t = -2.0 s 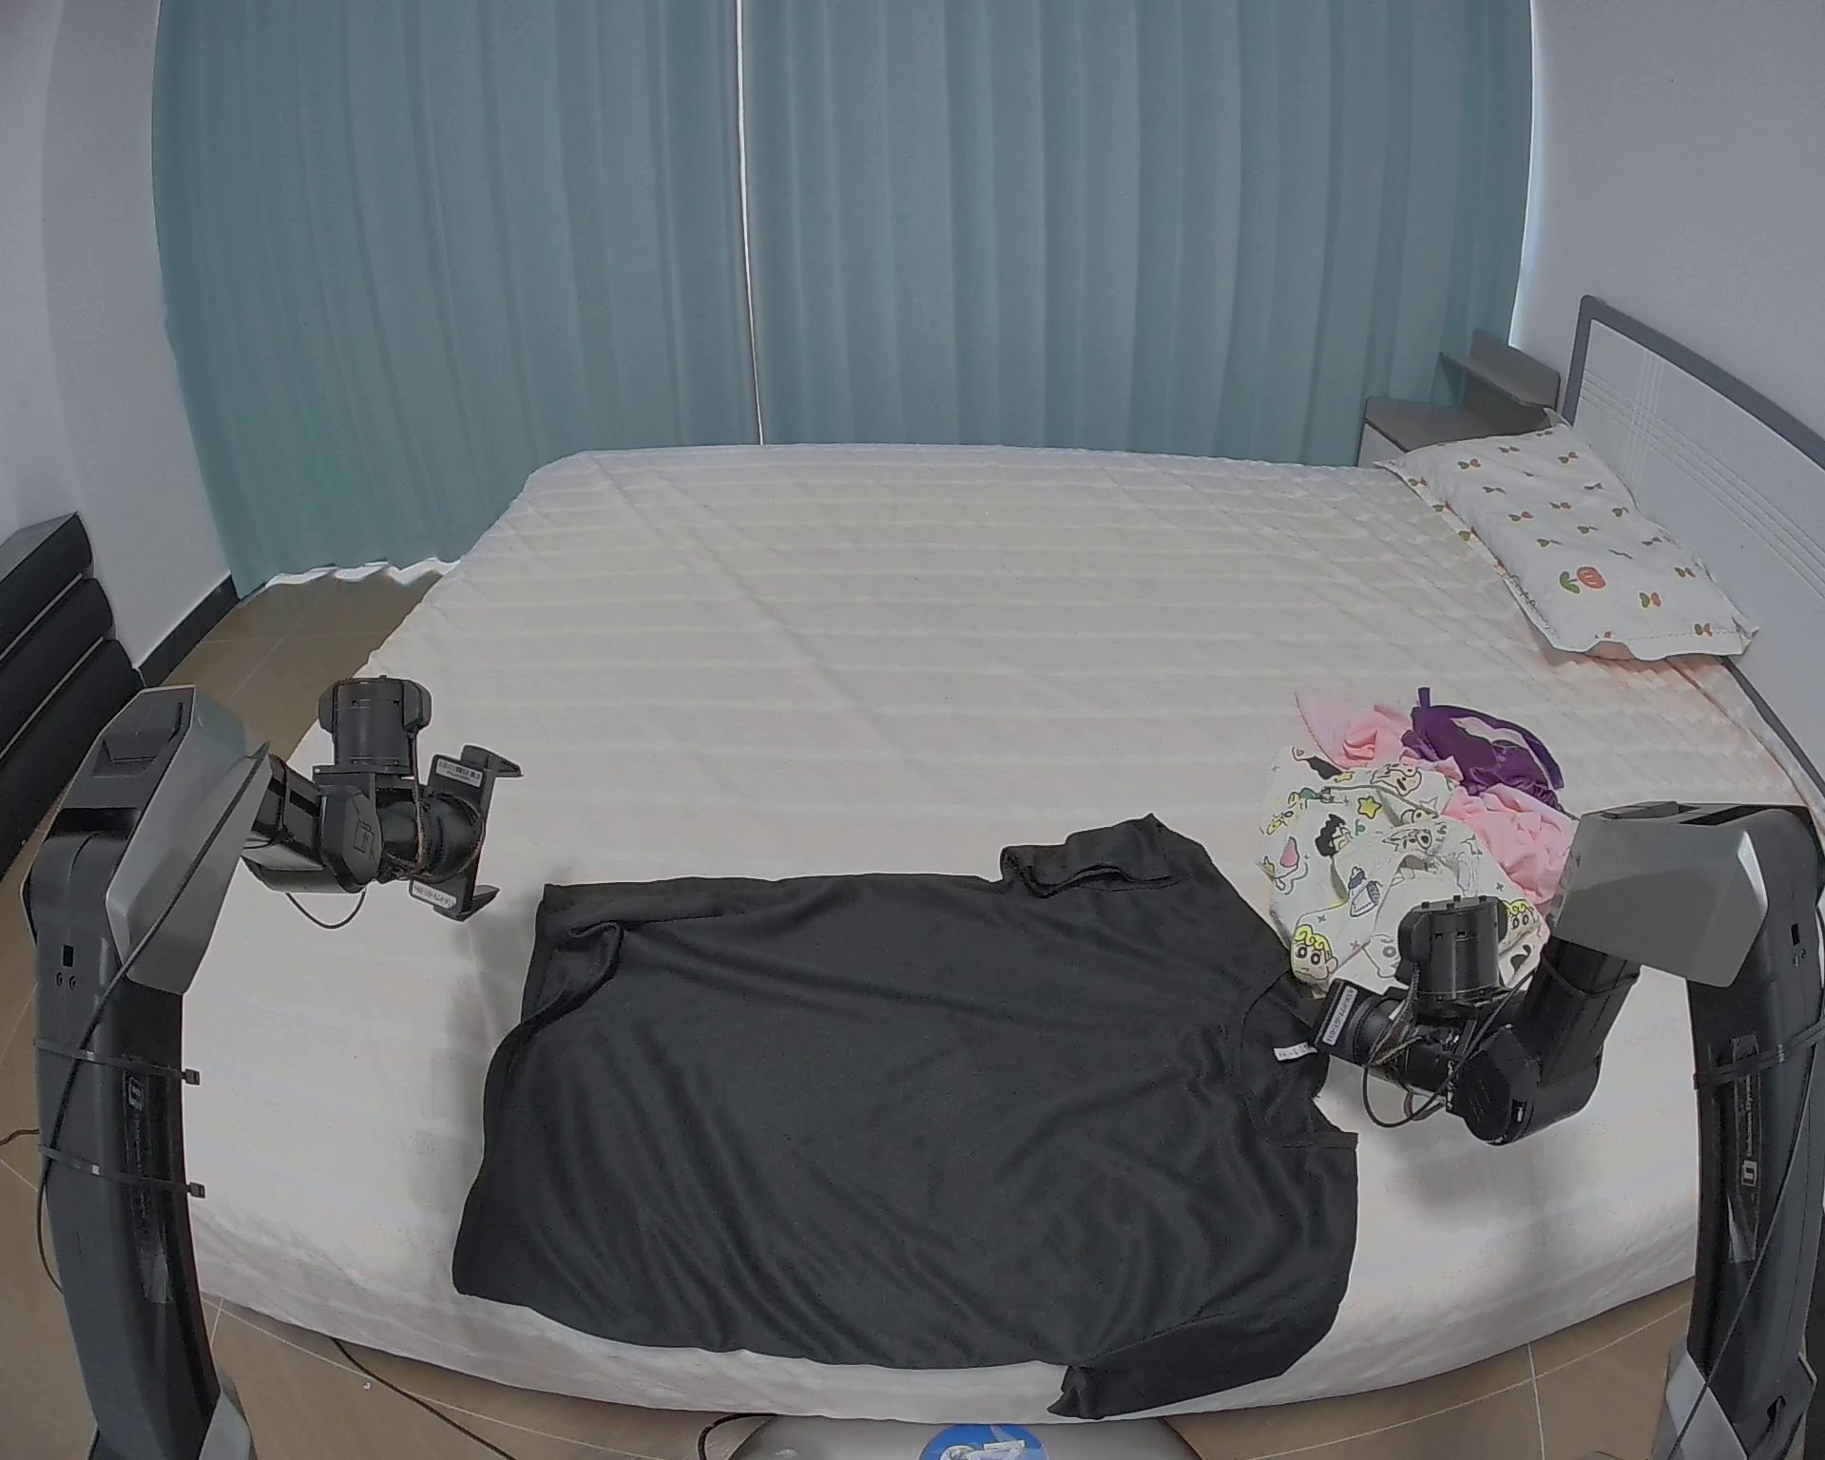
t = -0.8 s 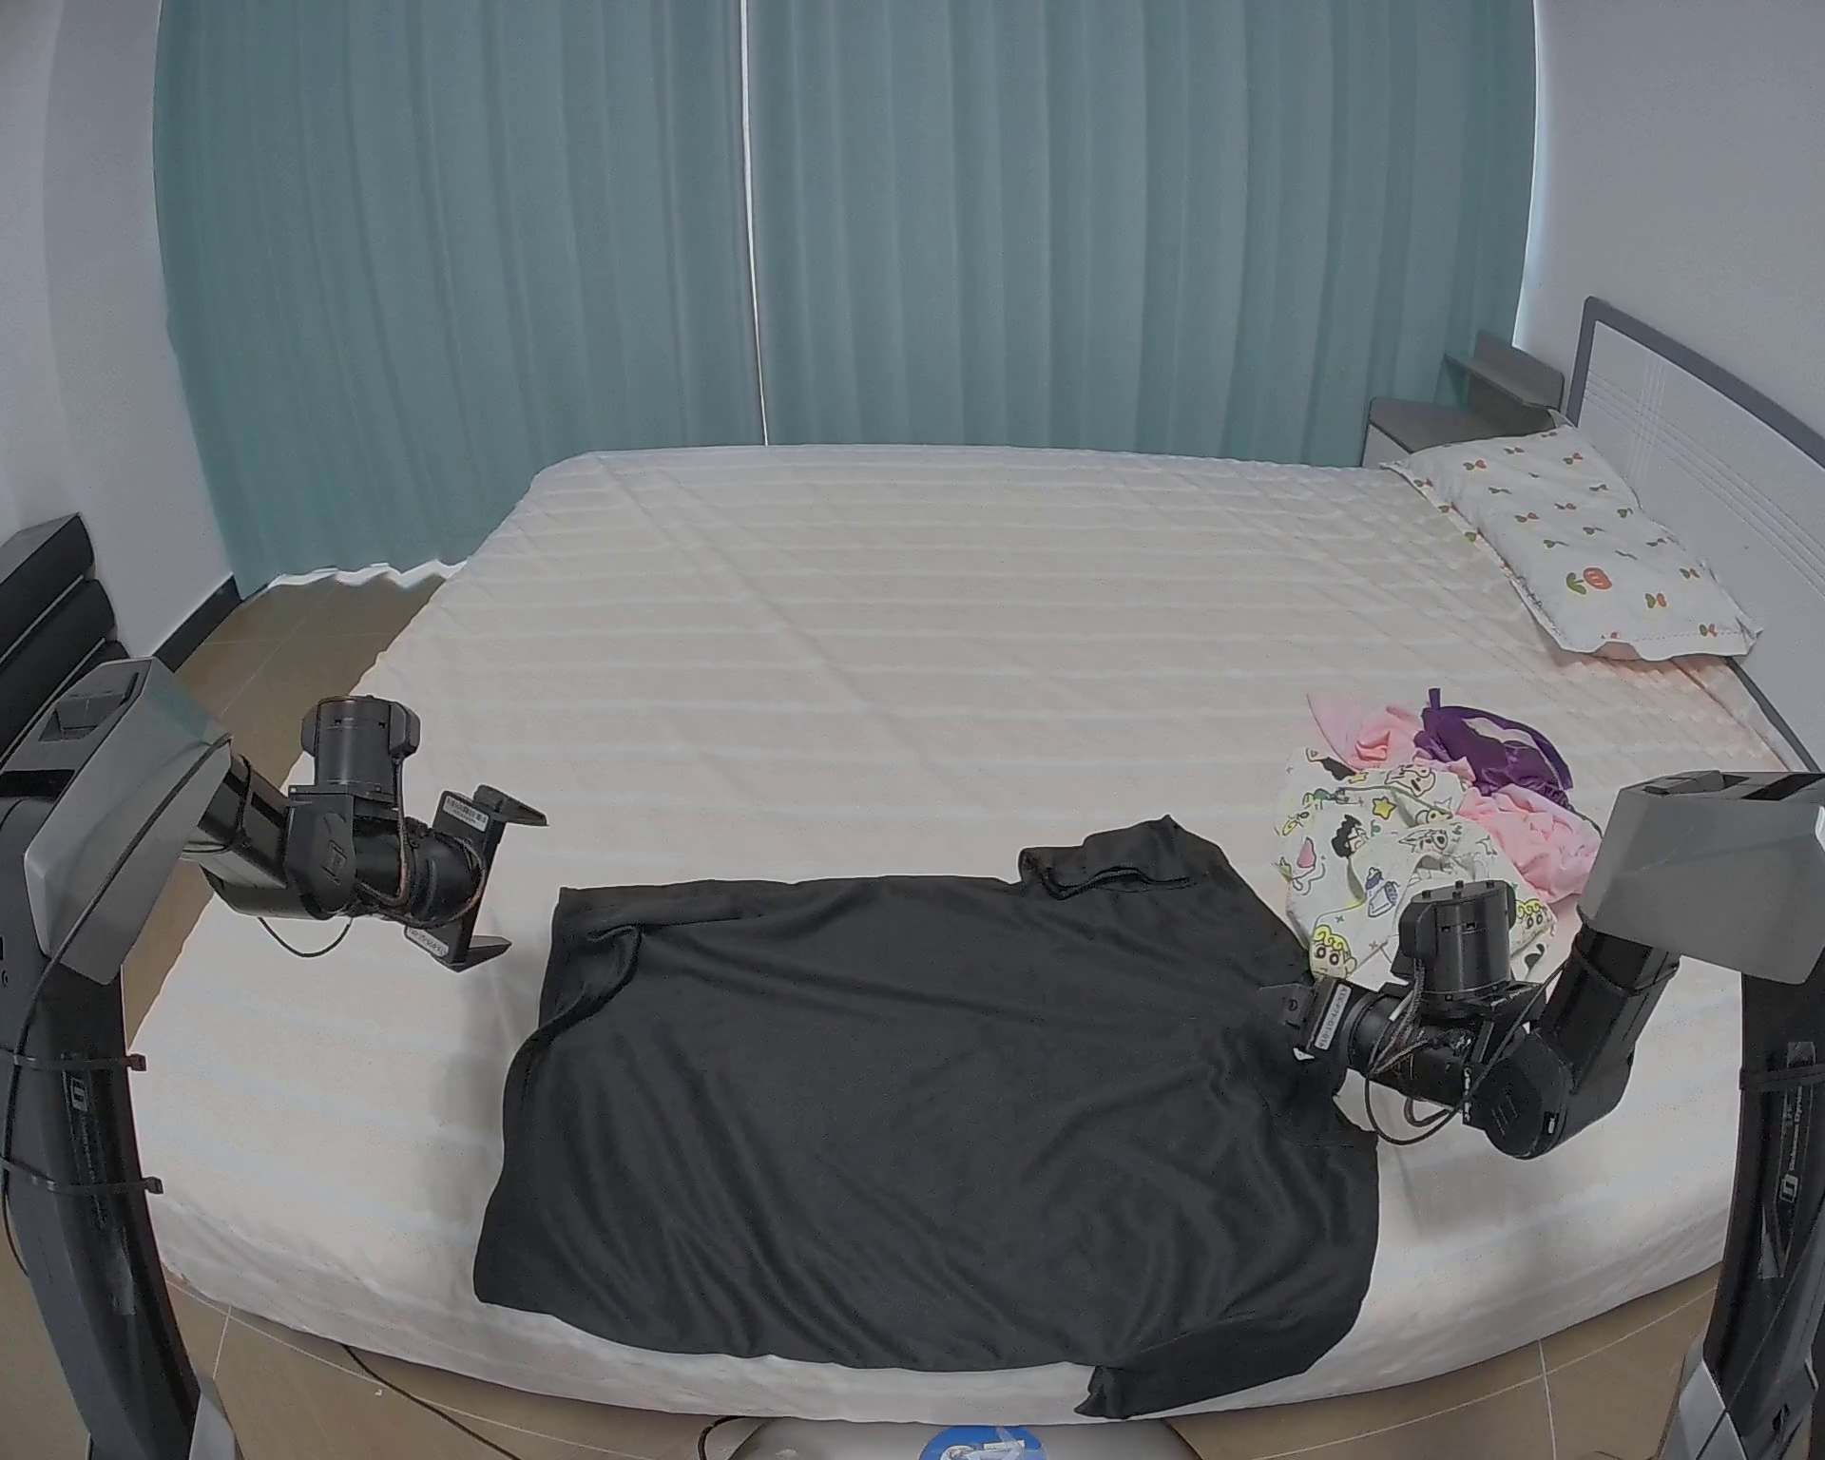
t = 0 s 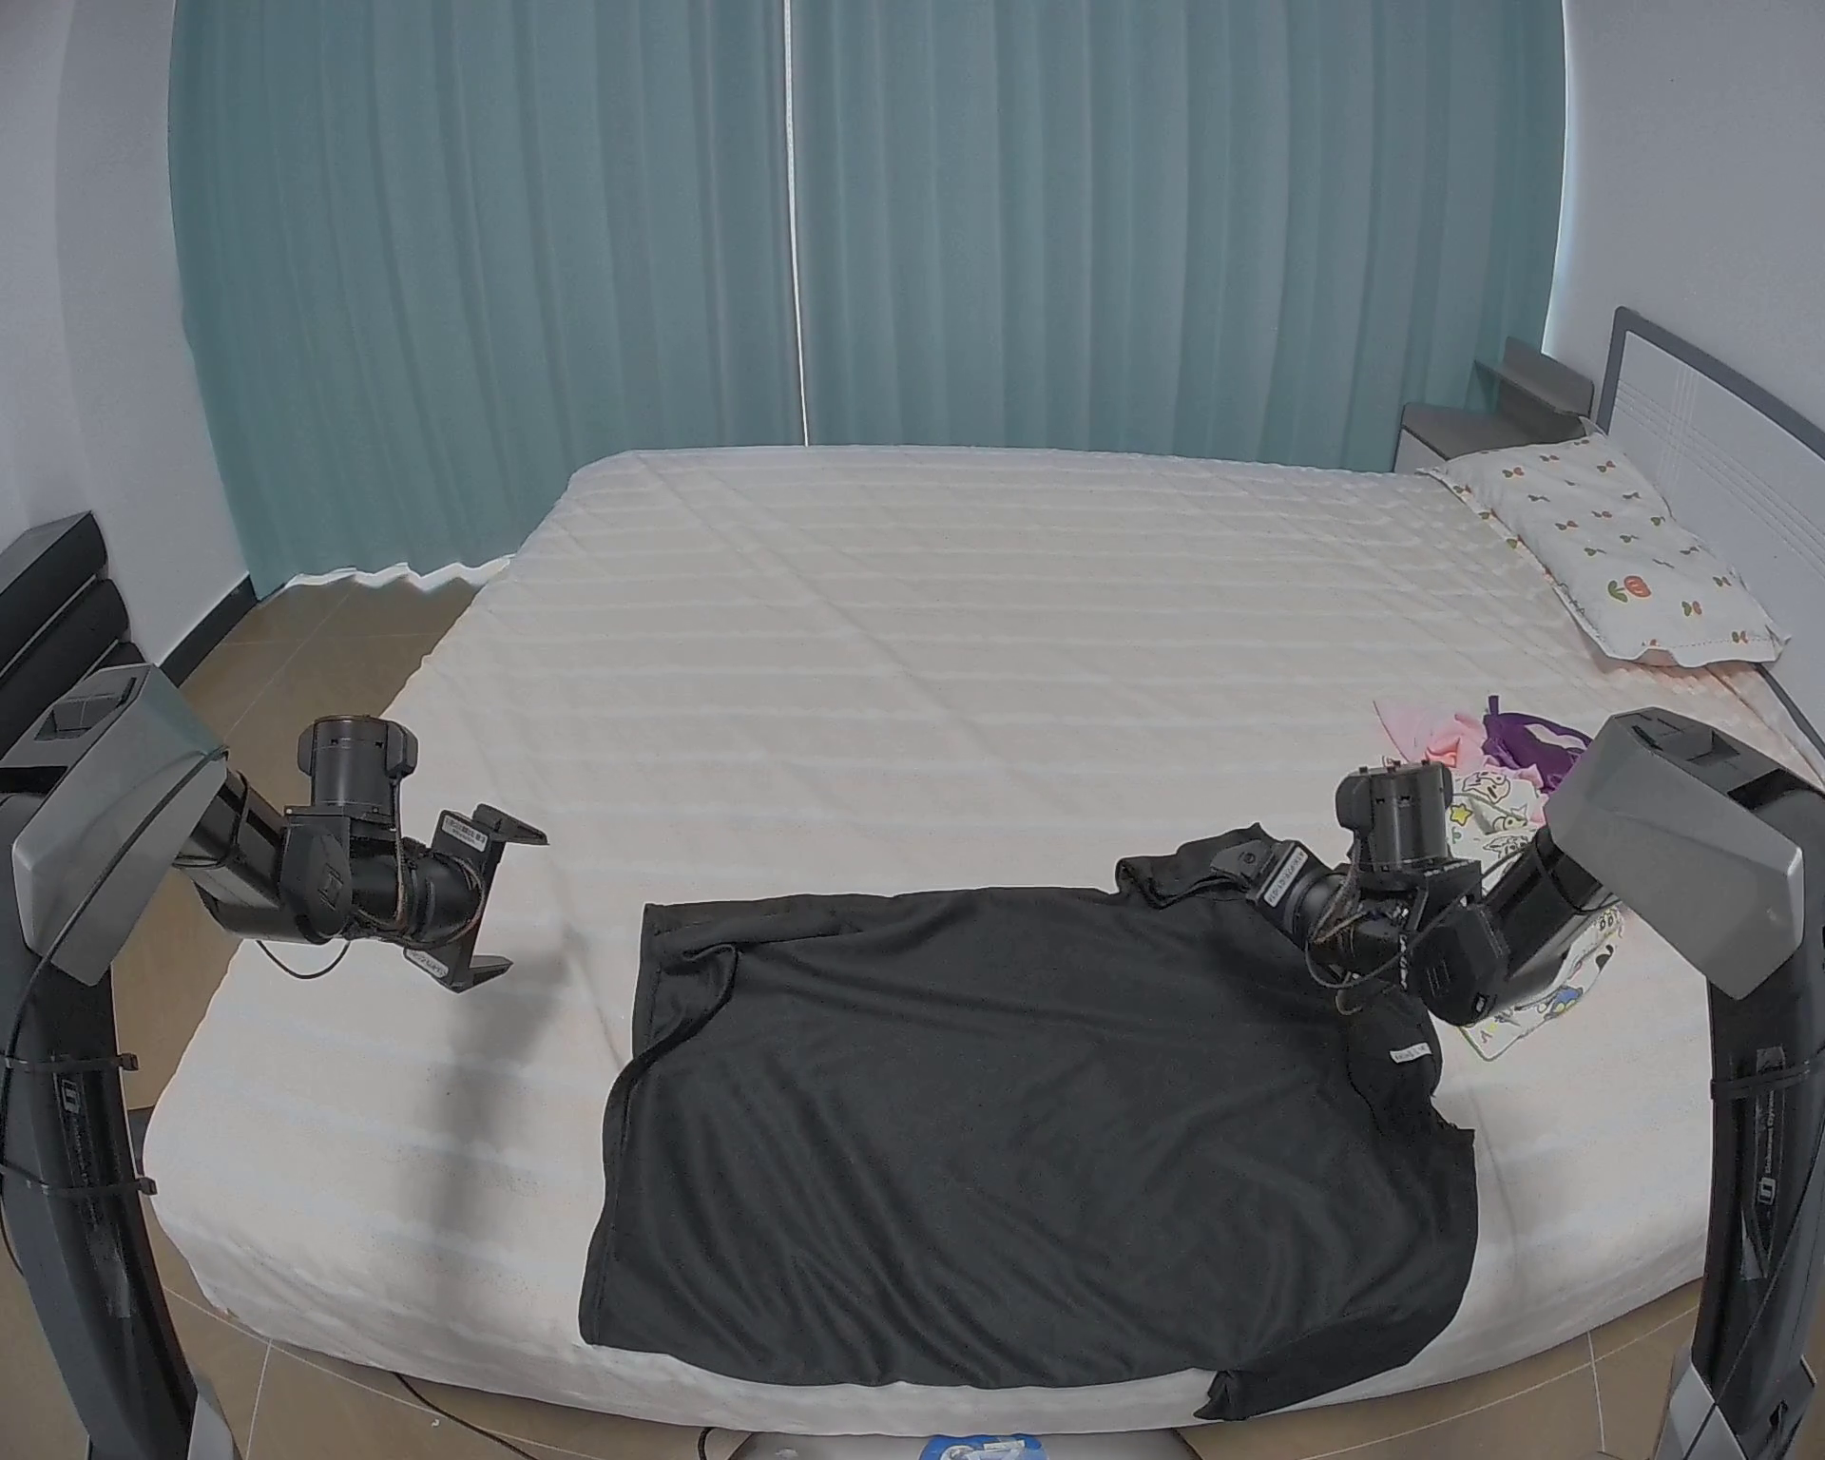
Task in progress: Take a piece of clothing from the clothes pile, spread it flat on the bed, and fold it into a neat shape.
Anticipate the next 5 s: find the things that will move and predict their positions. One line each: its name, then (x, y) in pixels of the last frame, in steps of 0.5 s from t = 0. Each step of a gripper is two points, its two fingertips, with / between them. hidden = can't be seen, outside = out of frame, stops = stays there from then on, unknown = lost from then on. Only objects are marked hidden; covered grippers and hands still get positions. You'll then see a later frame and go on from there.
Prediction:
robot's right gripper: (1218, 845)/(1297, 919) (1190, 816)/(1256, 898) (1183, 801)/(1242, 885) (1187, 752)/(1239, 837) (1219, 652)/(1262, 738) (1198, 735)/(1250, 819) (1153, 818)/(1211, 897) (1132, 722)/(1182, 803) (1139, 716)/(1204, 784) (1141, 748)/(1213, 809) (1171, 766)/(1246, 827)

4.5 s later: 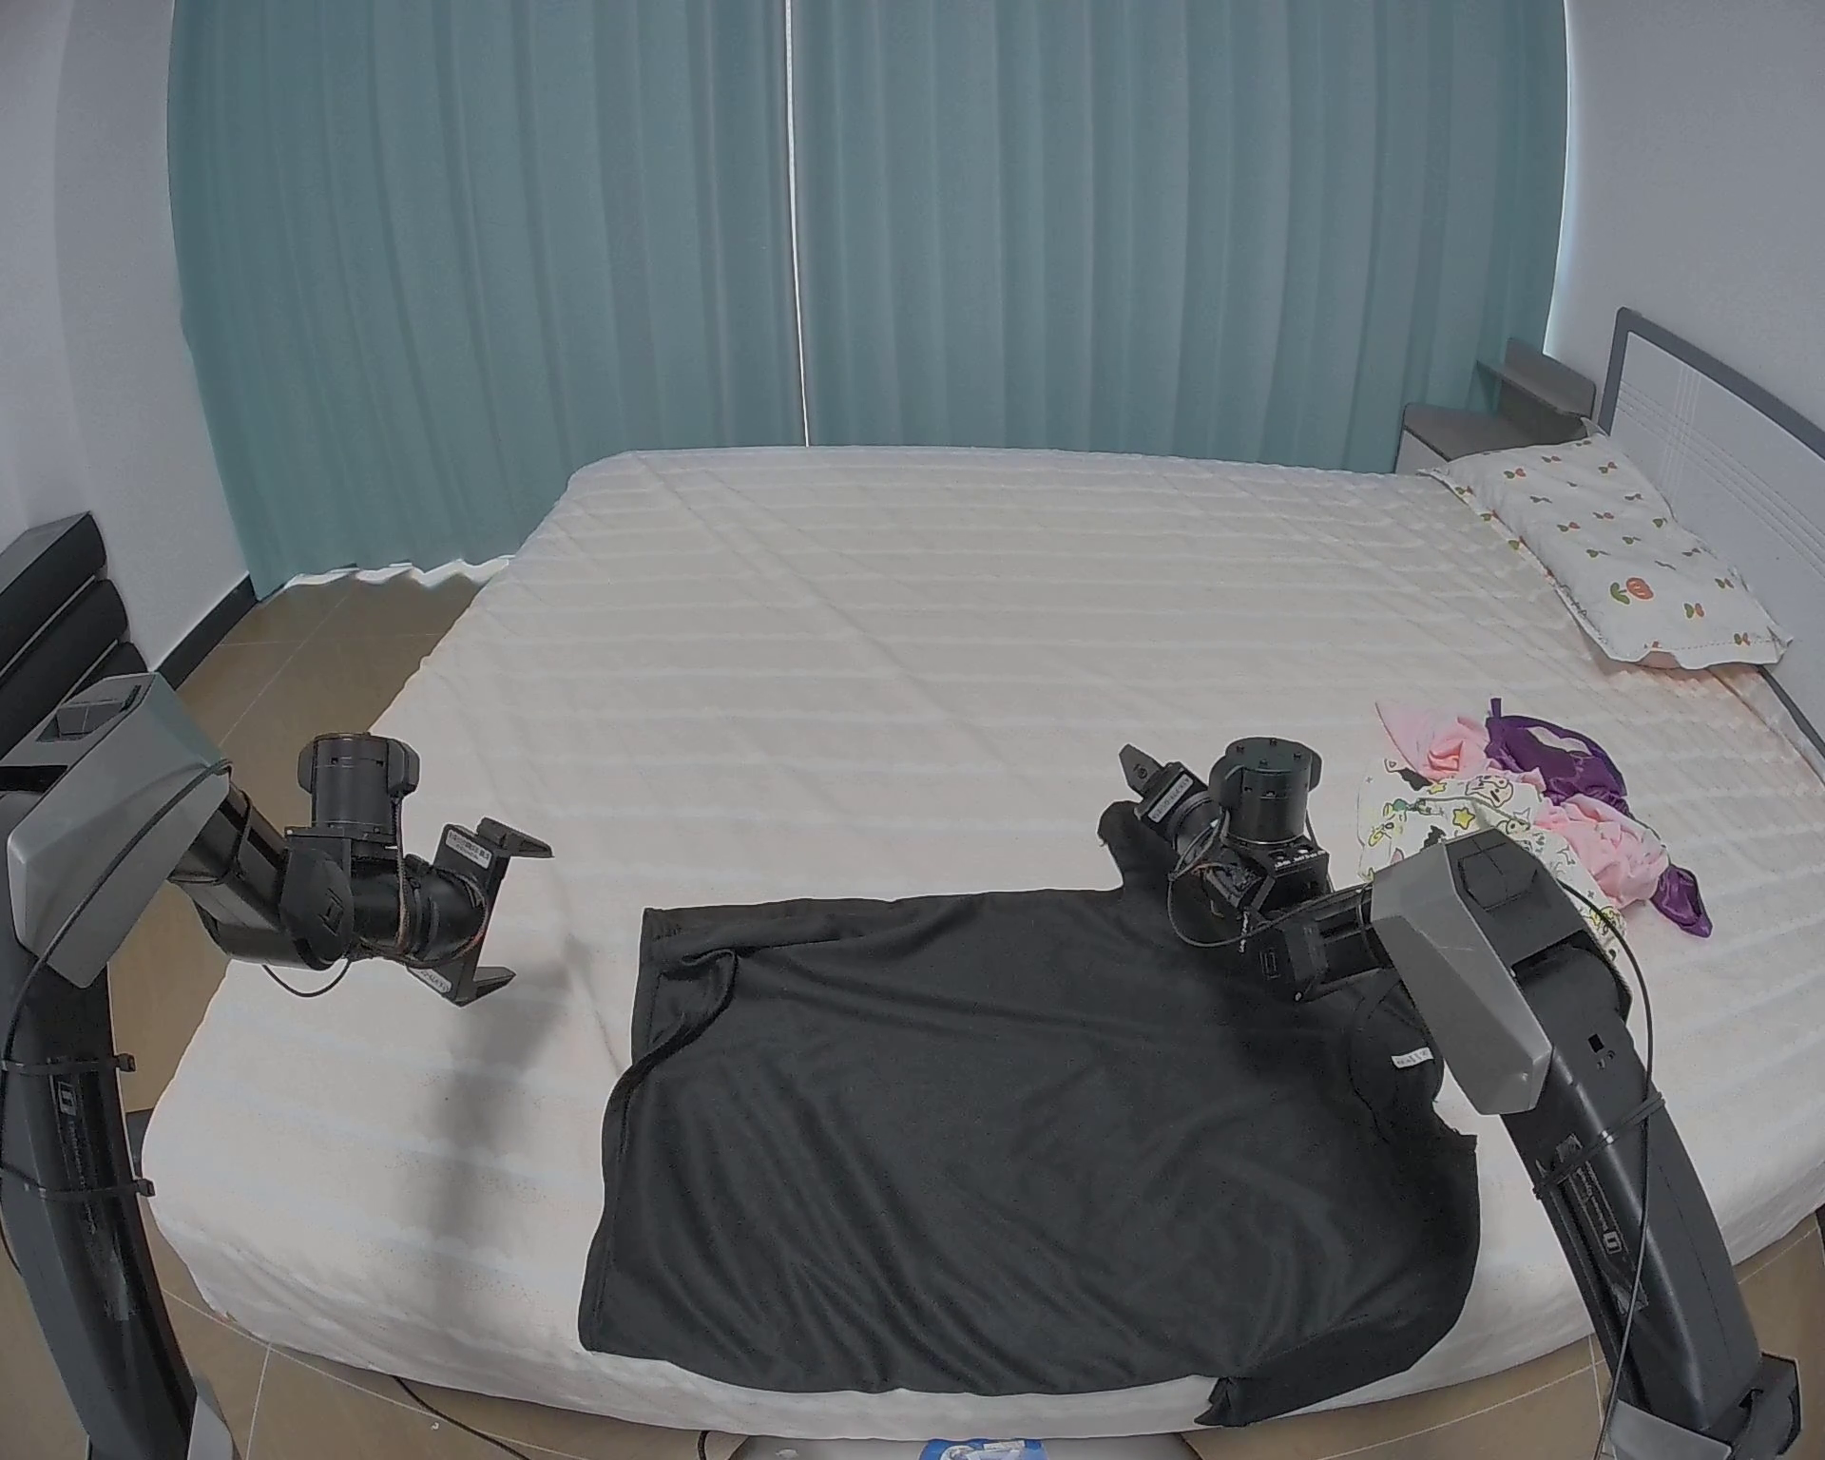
black T-shirt: (1052, 1115) (1052, 1115) (1052, 1115) (1051, 1094) (1048, 1049) (1046, 1003) stops
robot's left gripper: (511, 968)/(547, 853) (512, 969)/(547, 854) (518, 968)/(552, 852) (524, 990)/(563, 875) (558, 1041)/(619, 934) (564, 1171)/(659, 1106) (580, 1198)/(699, 1175) (595, 1181)/(714, 1166) (602, 1174)/(720, 1161) (646, 1192)/(653, 1191) (646, 1140)/(652, 1137)
robot's right gripper: (1141, 748)/(1213, 809) (1171, 766)/(1246, 827) (1220, 862)/(1302, 921) (1300, 966)/(1375, 1028) (1356, 1022)/(1425, 1095) (1357, 1053)/(1428, 1123) (1355, 1068)/(1428, 1136) (1354, 1072)/(1427, 1140) (1351, 1077)/(1423, 1144) stops

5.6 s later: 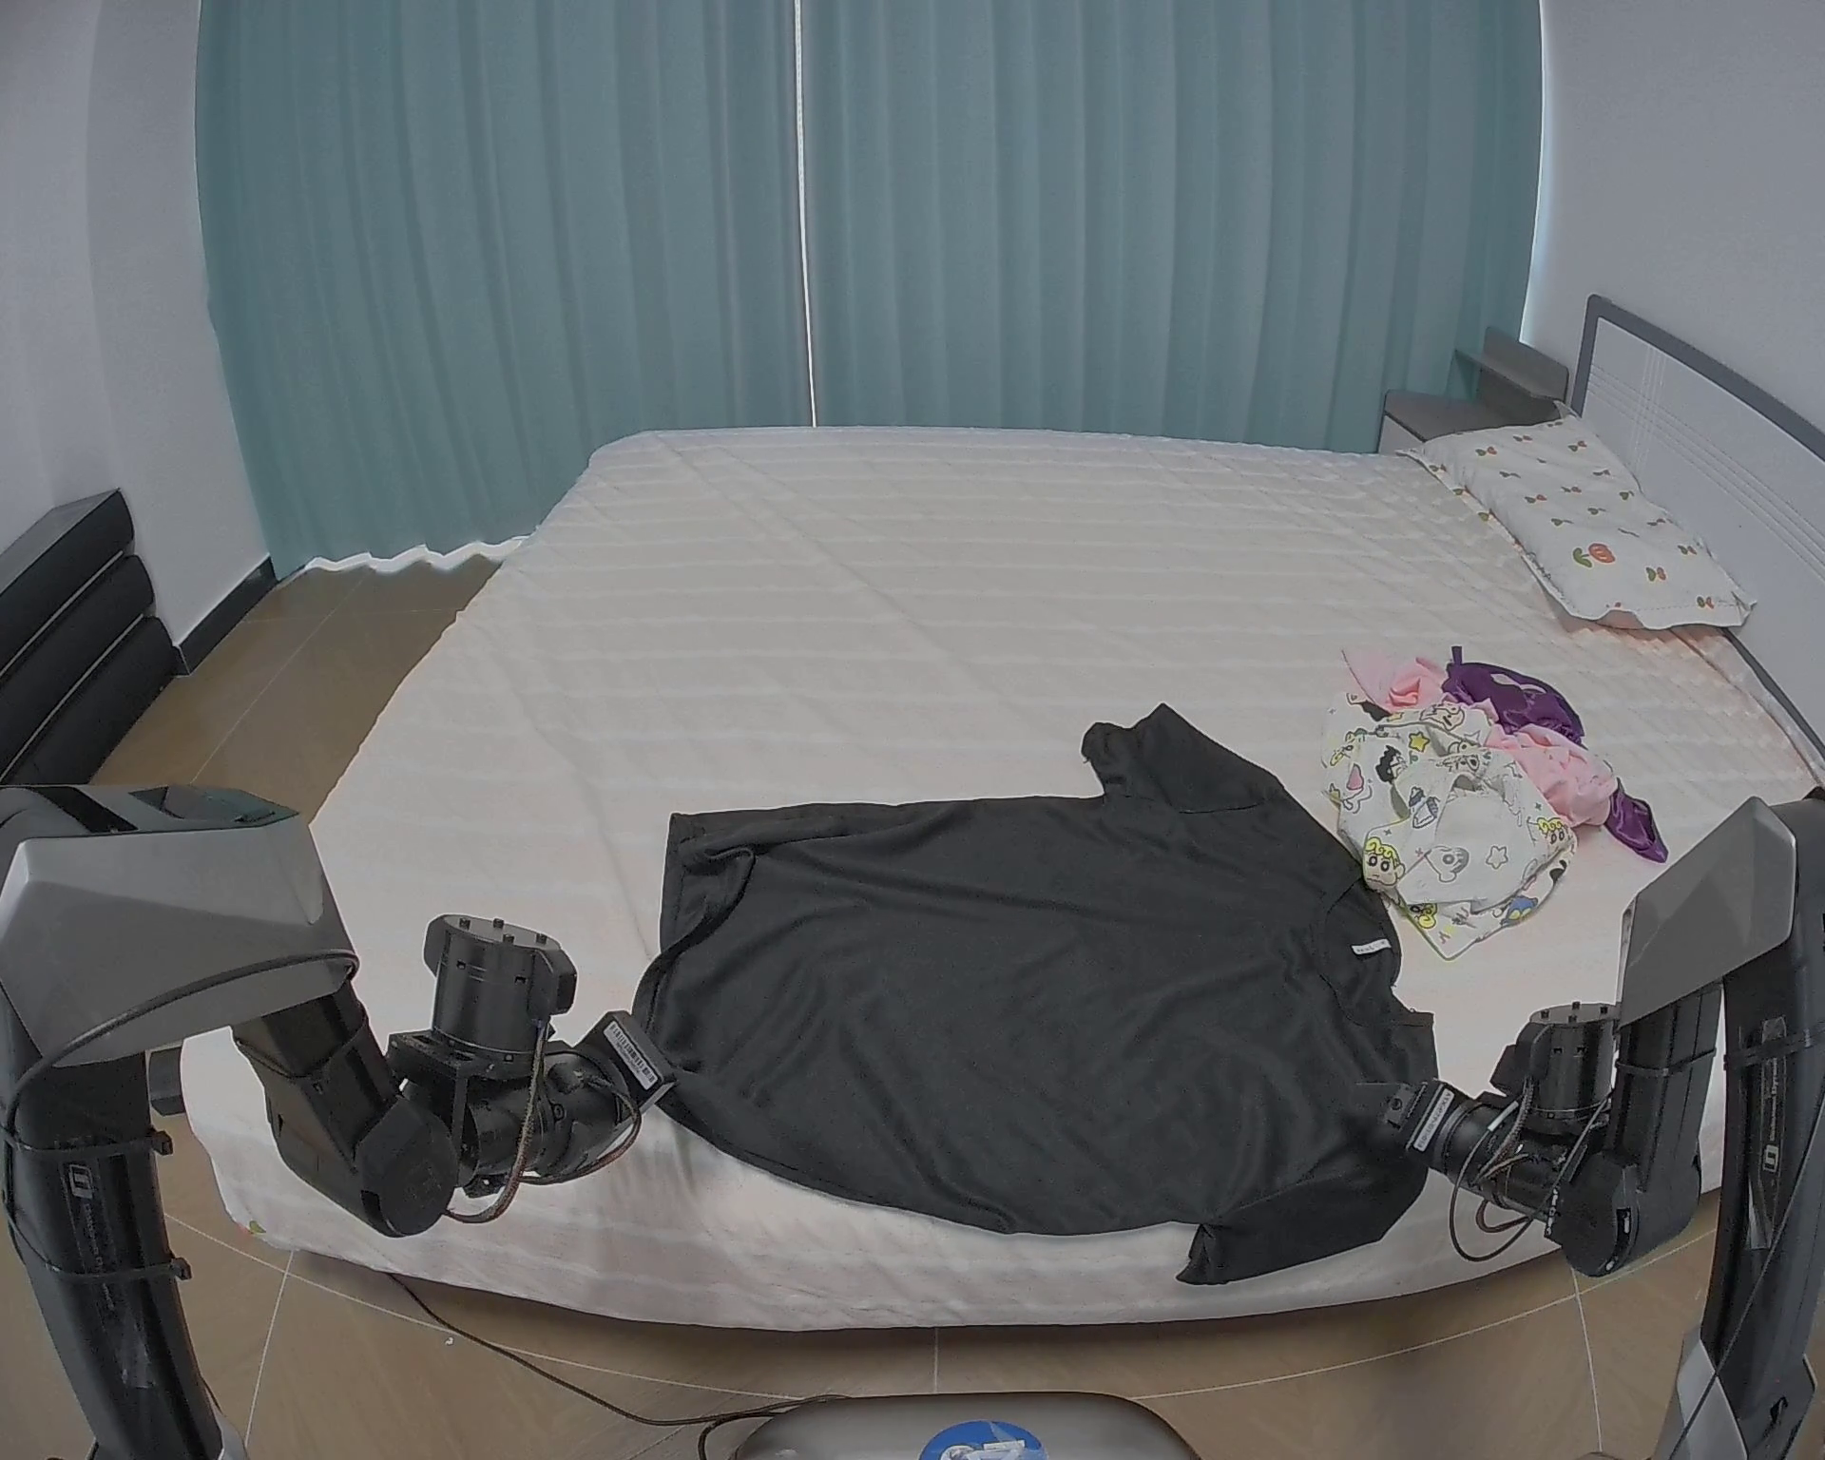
black T-shirt: (1055, 987) (1057, 980) (1051, 963) (1043, 948) stops
robot's left gripper: (666, 1080)/(672, 1075) (654, 1076)/(659, 1071) (635, 1030)/(639, 1024) (620, 1016)/(624, 1010) stops
robot's right gripper: (1360, 1081)/(1437, 1127) (1381, 1058)/(1405, 1072) (1380, 962)/(1384, 964) (1325, 905)/(1339, 912) (1340, 921)/(1412, 968) (1337, 979)/(1405, 1022) (1326, 1034)/(1339, 1040) (1375, 1019)/(1379, 1021) (1321, 989)/(1386, 1013) (1320, 1048)/(1394, 1074) (1284, 1089)/(1362, 1109)

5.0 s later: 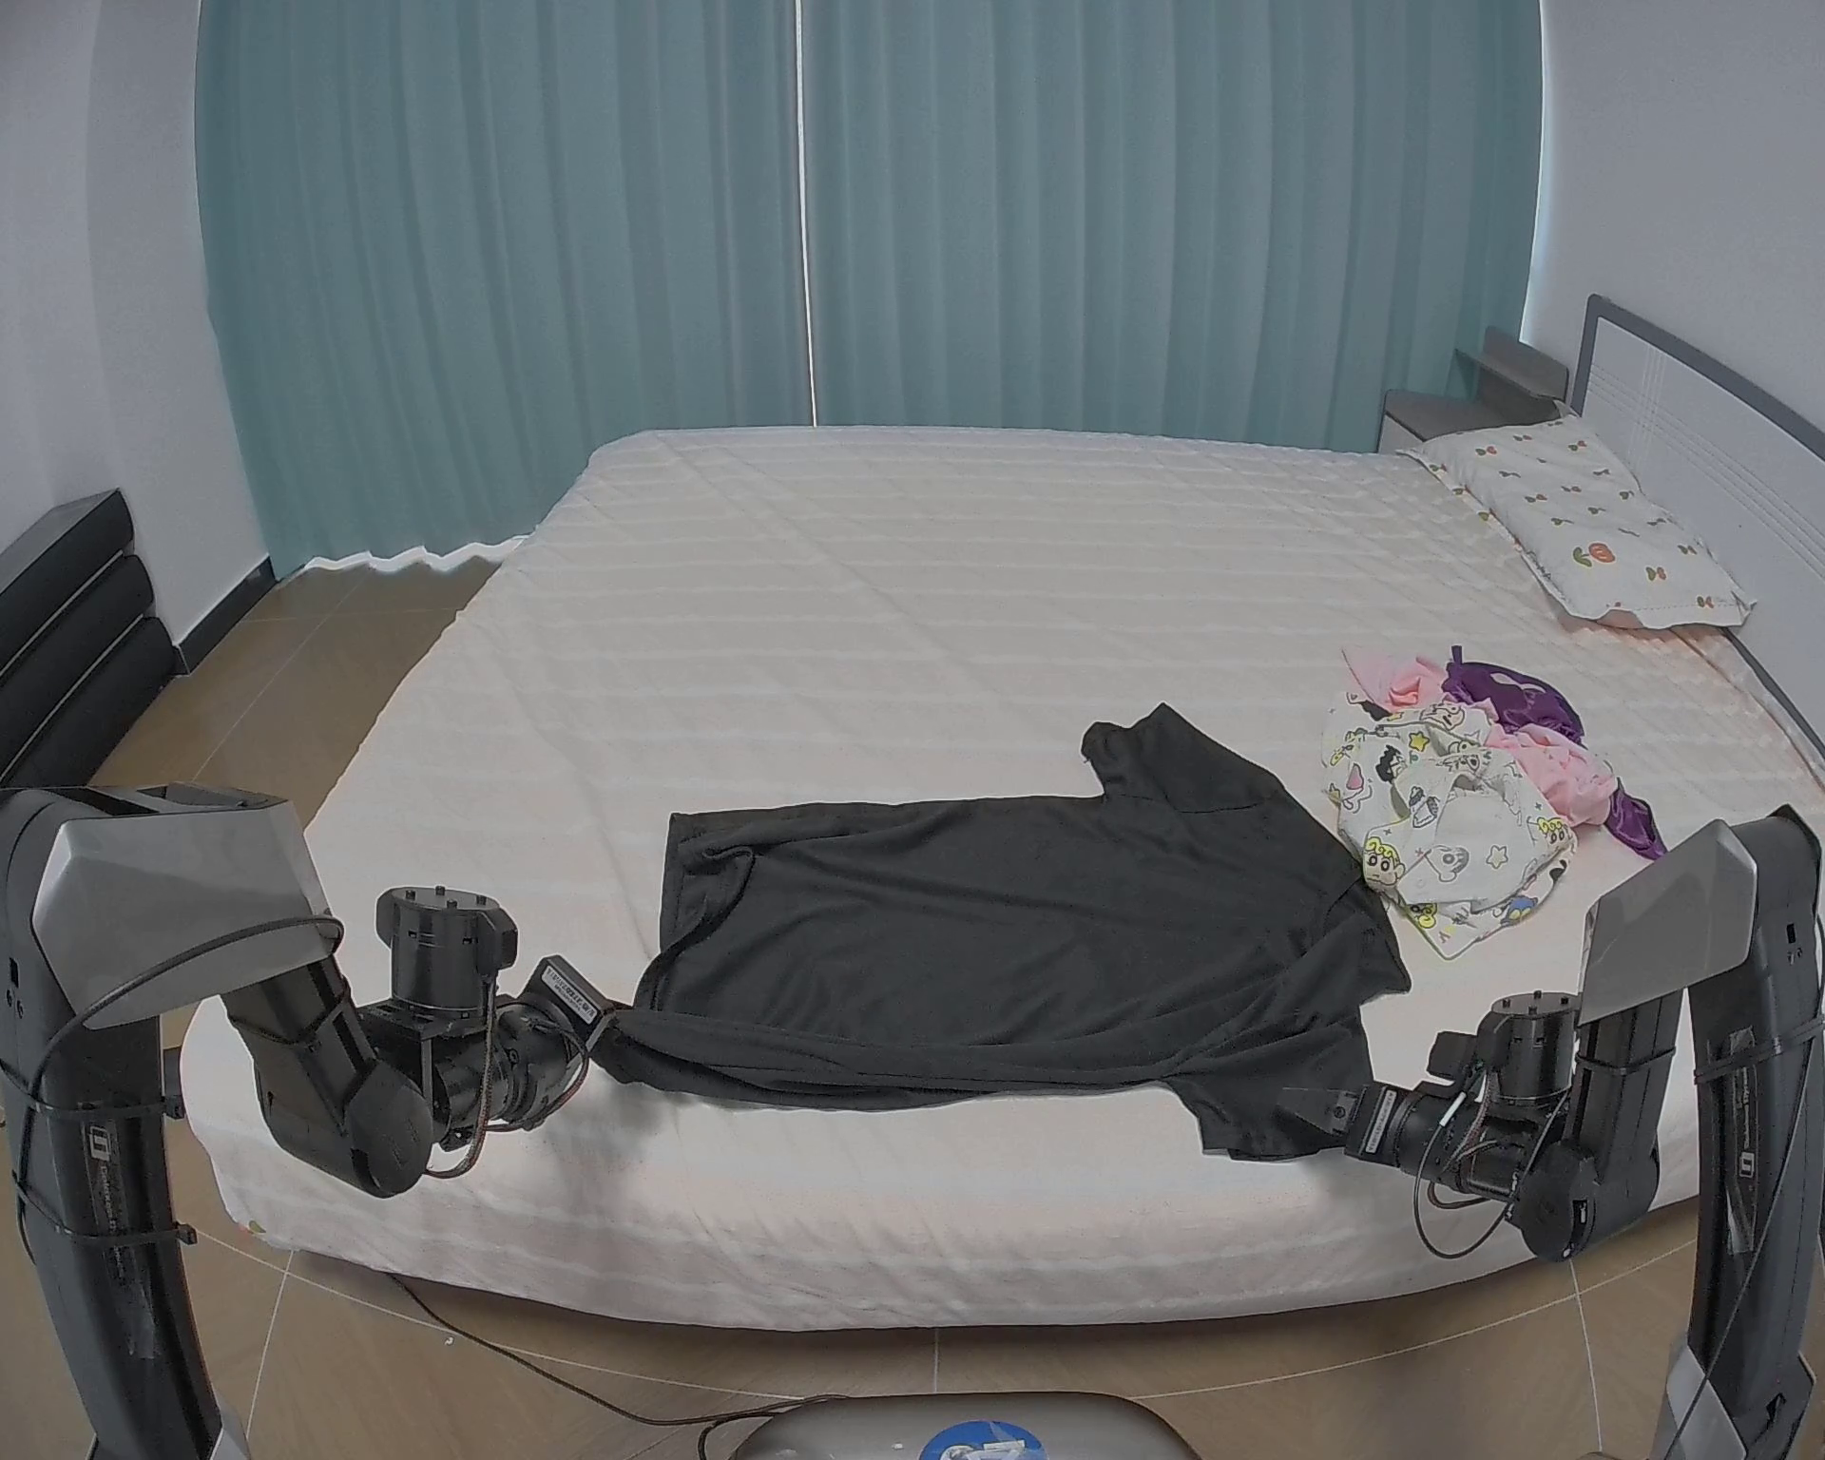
black T-shirt: (1046, 941) (1049, 947) (1058, 967) (1052, 976) (1045, 996) (1044, 1021) (1046, 1044) (1050, 1051) (1052, 1008) (1051, 999) (1049, 992)
robot's left gripper: (608, 1019)/(611, 1014) (609, 1022)/(612, 1016) (600, 1048)/(604, 1043) (586, 1110)/(592, 1107) (572, 1161)/(579, 1160) (575, 1241)/(582, 1241) (584, 1270)/(591, 1270) (583, 1223)/(590, 1222) (590, 1130)/(597, 1128) (609, 1069)/(615, 1065) (637, 1032)/(643, 1028)
robot's right gripper: (1284, 1089)/(1362, 1109) (1345, 1132)/(1350, 1134) (1405, 1179)/(1409, 1181) (1453, 1146)/(1457, 1148) (1471, 1178)/(1476, 1179) (1494, 1192)/(1500, 1192) (1525, 1229)/(1530, 1230) (1544, 1180)/(1550, 1181) (1519, 1059)/(1524, 1061) (1481, 970)/(1486, 972) (1425, 942)/(1430, 944)

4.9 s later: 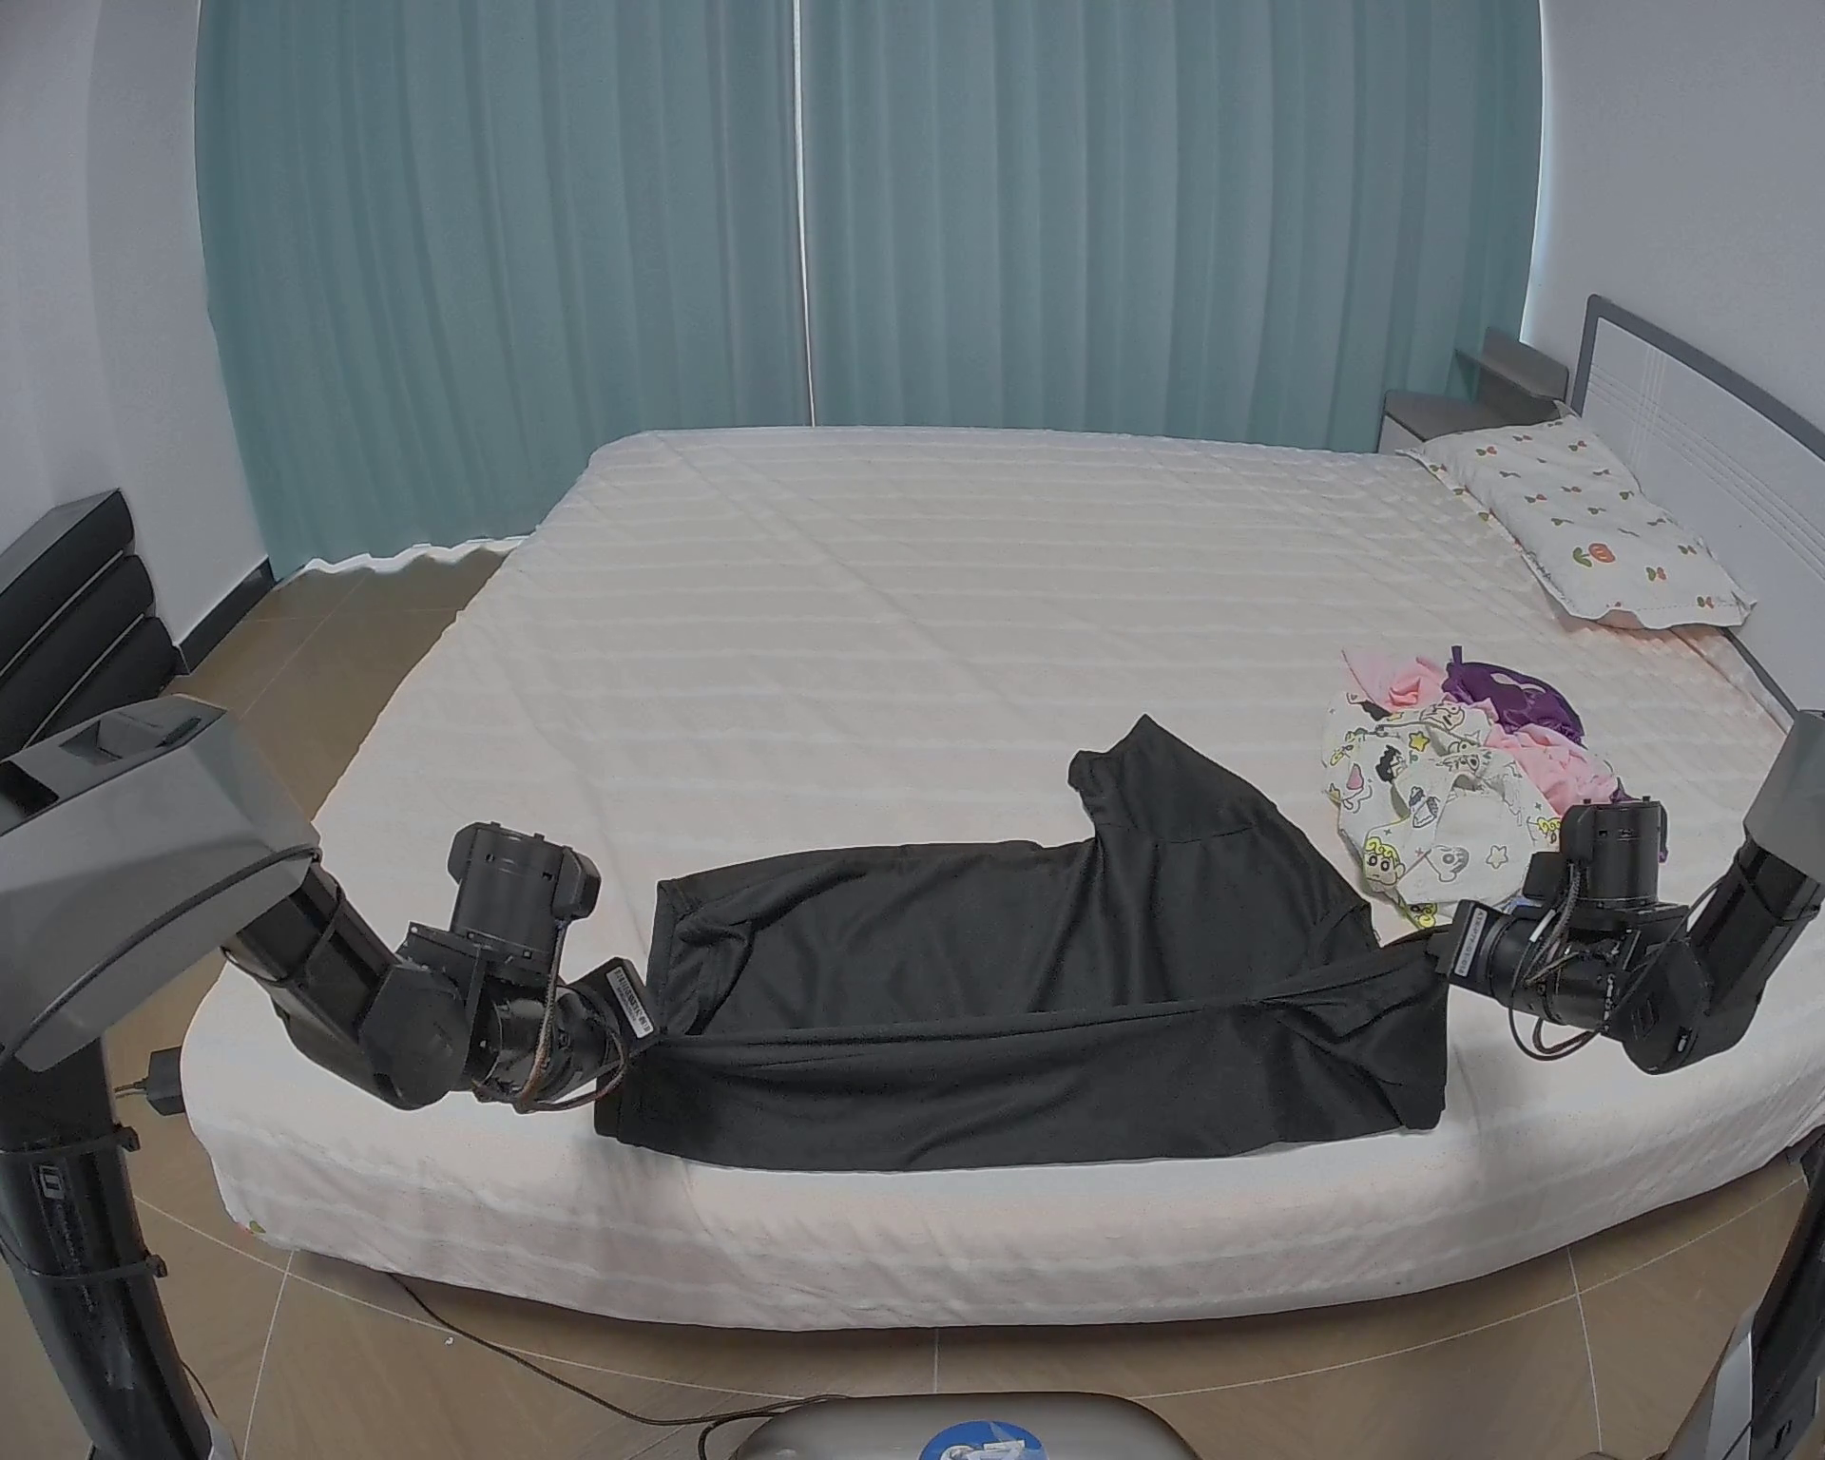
black T-shirt: (1049, 992) (1047, 992) (1046, 992) (1048, 999) (1053, 1037) (1051, 1082) (1034, 1093) (1024, 1097) stops
robot's left gripper: (630, 1038)/(636, 1034) (658, 1025)/(664, 1021) (617, 1061)/(715, 993) (573, 1081)/(663, 988) (565, 1097)/(646, 994) (574, 1109)/(651, 1003) (580, 1093)/(653, 984) (608, 1025)/(686, 929) (621, 1020)/(711, 945) (659, 997)/(666, 992) (621, 957)/(626, 953)
robot's right gripper: (1435, 940)/(1440, 943) (1407, 971)/(1413, 974) (1350, 946)/(1425, 1009) (1386, 943)/(1436, 1036) (1377, 993)/(1421, 1084) (1366, 1010)/(1412, 1100) (1363, 1014)/(1409, 1103) (1364, 1007)/(1410, 1095) (1363, 1019)/(1408, 1105) stops

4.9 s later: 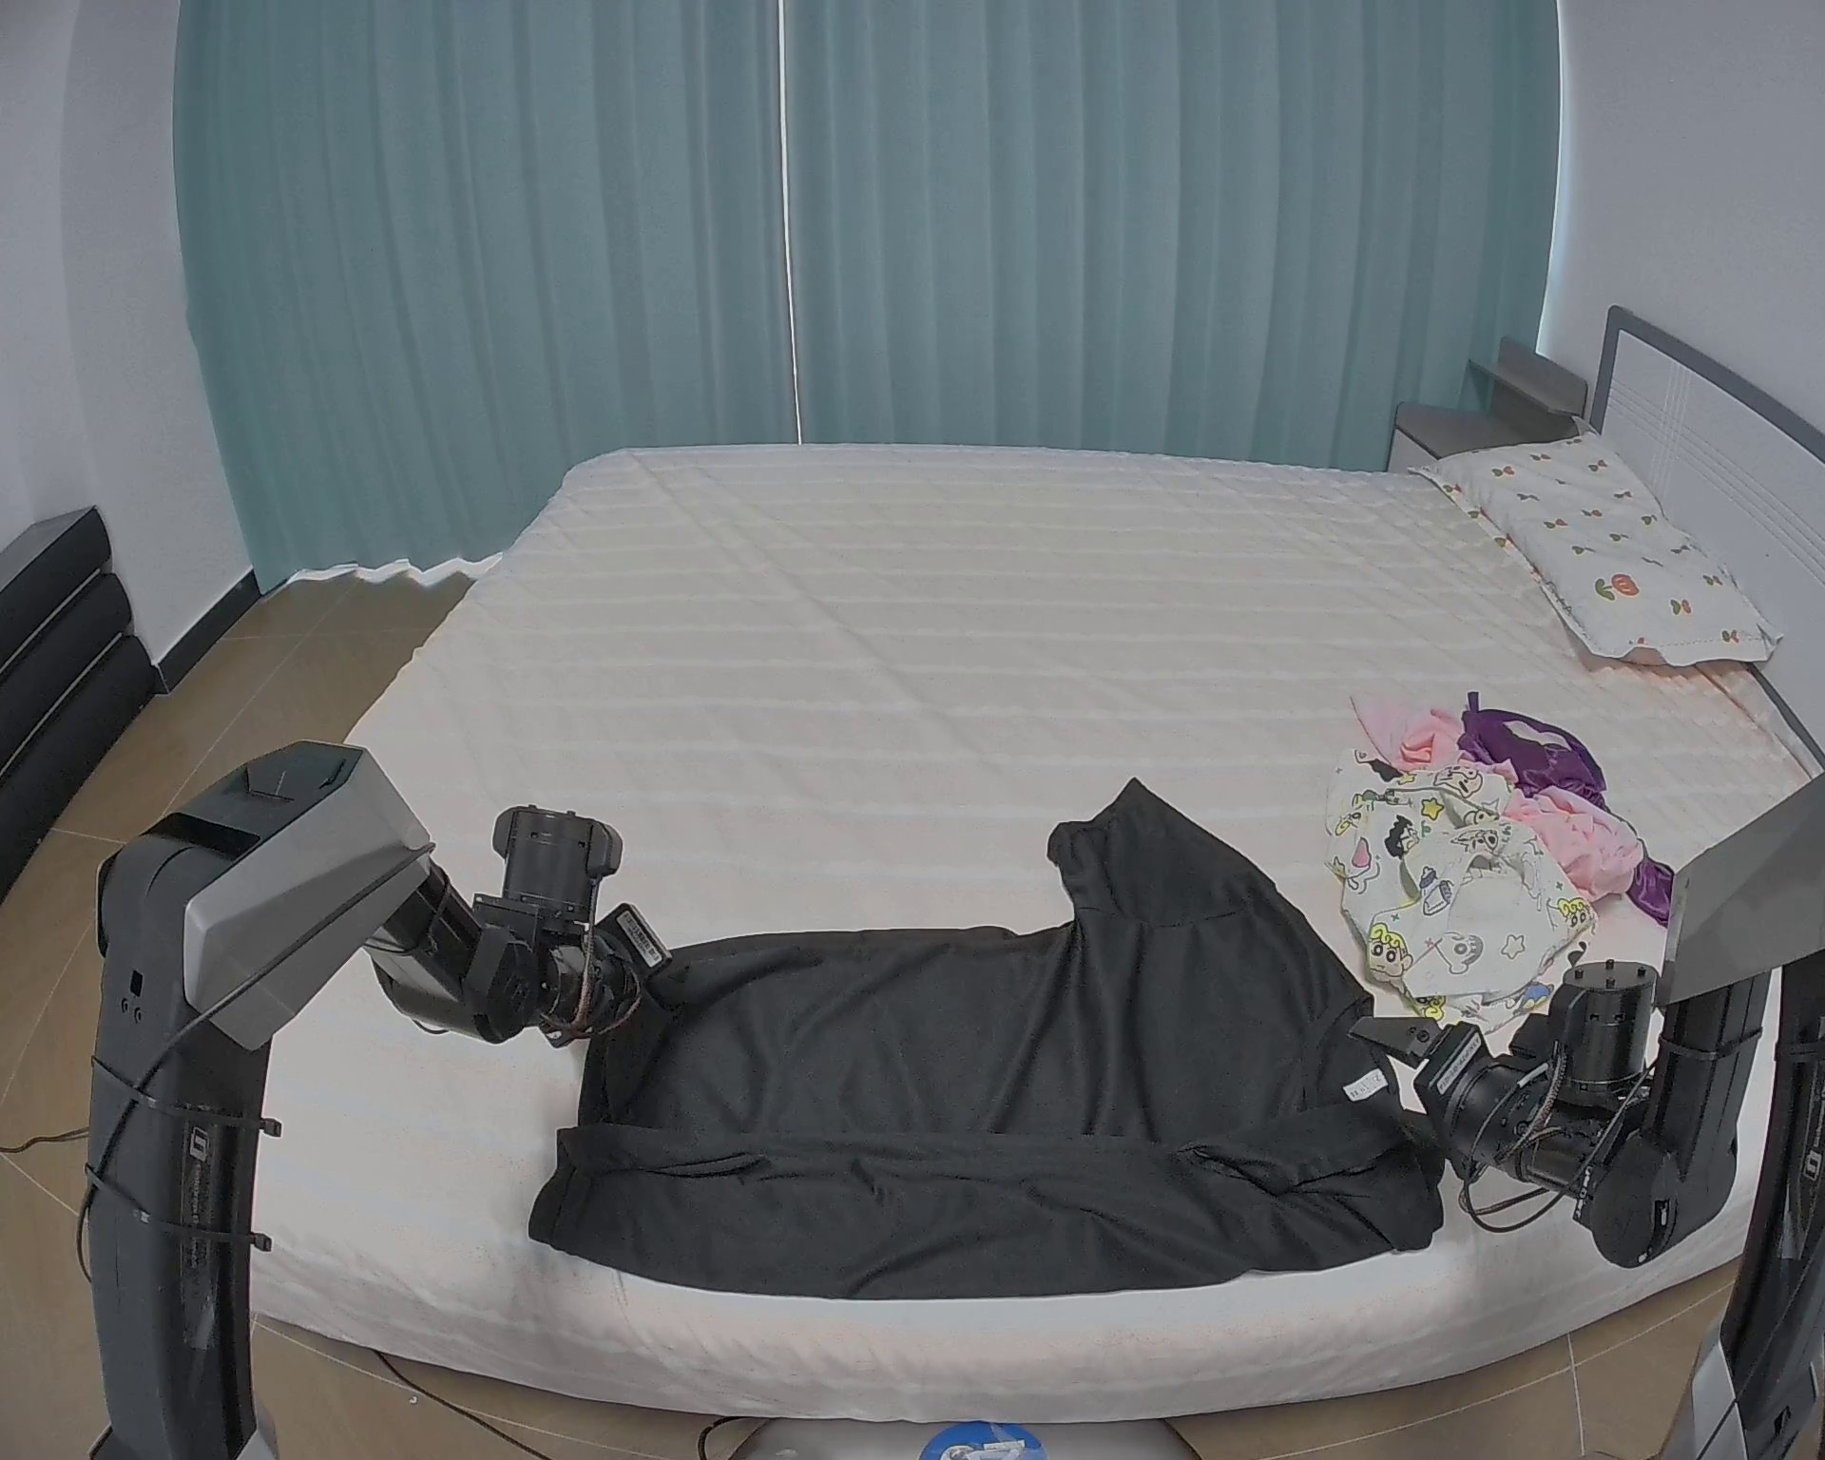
robot's left gripper: (628, 970)/(633, 967) (596, 921)/(601, 917) (569, 952)/(624, 906) (532, 1000)/(611, 915) (571, 1108)/(665, 1028) (575, 1124)/(680, 1065) (573, 1118)/(670, 1064) (612, 1092)/(618, 1088) (588, 1051)/(592, 1047) (600, 1079)/(604, 1074) (599, 1083)/(604, 1078)
robot's right gripper: (1361, 1023)/(1407, 1108) (1362, 1025)/(1408, 1110) (1361, 1030)/(1407, 1115) (1362, 1032)/(1408, 1117) (1361, 1035)/(1407, 1120) (1356, 1038)/(1402, 1123) (1354, 1040)/(1400, 1124) (1356, 1041)/(1402, 1126) (1356, 1039)/(1404, 1122) (1334, 1030)/(1405, 1079) (1315, 1048)/(1389, 1076)

